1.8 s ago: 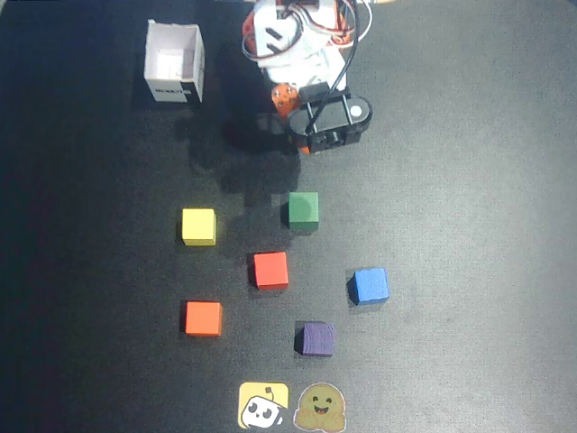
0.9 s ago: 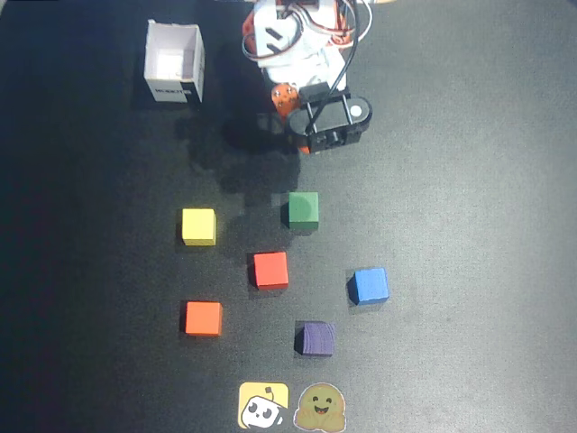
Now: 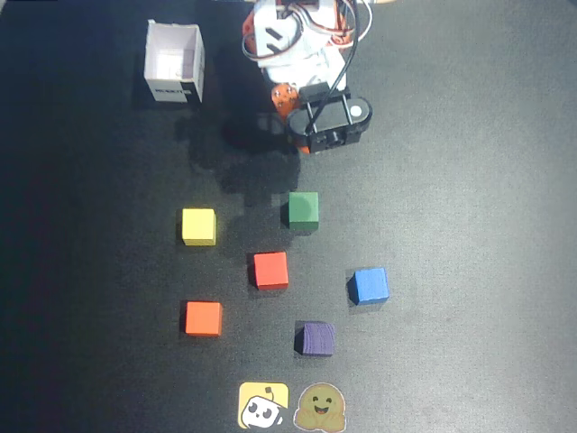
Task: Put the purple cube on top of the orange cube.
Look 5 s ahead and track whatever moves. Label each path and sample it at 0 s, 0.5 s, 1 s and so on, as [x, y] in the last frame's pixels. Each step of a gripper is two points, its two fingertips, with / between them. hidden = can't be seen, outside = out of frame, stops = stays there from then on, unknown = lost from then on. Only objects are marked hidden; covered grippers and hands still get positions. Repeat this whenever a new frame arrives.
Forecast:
gripper: [306, 161]/[306, 160] [306, 161]/[306, 160] [306, 161]/[306, 160] [305, 162]/[304, 153] [310, 212]/[310, 199] [315, 292]/[317, 276] [336, 335]/[340, 306] [337, 352]/[341, 324] [337, 358]/[342, 329] [337, 359]/[341, 331] [337, 361]/[340, 343]

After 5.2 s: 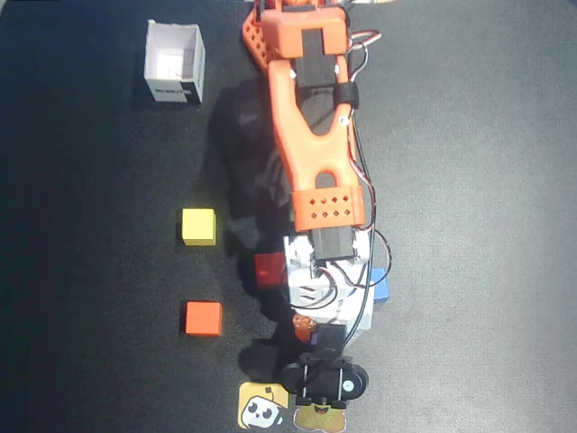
purple cube: [323, 339] [298, 328] [257, 289] [200, 268] [188, 281] [202, 306] [200, 308] stops
gripper: [336, 361]/[339, 343] [307, 354]/[311, 335] [258, 309]/[260, 290] [204, 279]/[209, 260] [191, 299]/[199, 282] [206, 328]/[212, 310] [205, 332]/[212, 314] [206, 332]/[213, 314] [202, 333]/[208, 315] [201, 334]/[209, 314] [200, 336]/[212, 307]

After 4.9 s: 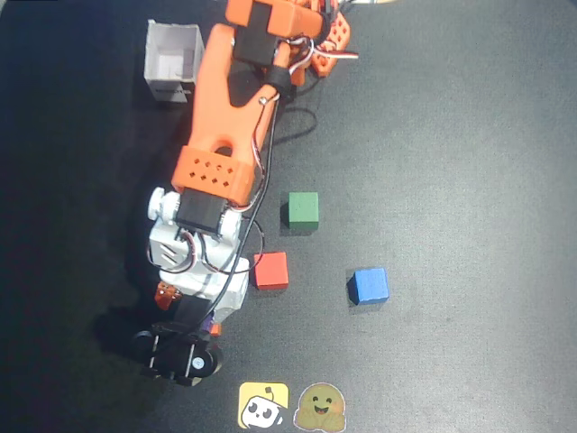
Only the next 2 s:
gripper: [200, 336]/[212, 307] [204, 315]/[215, 286] [238, 259]/[238, 259] [278, 189]/[278, 189] [283, 161]/[283, 160]

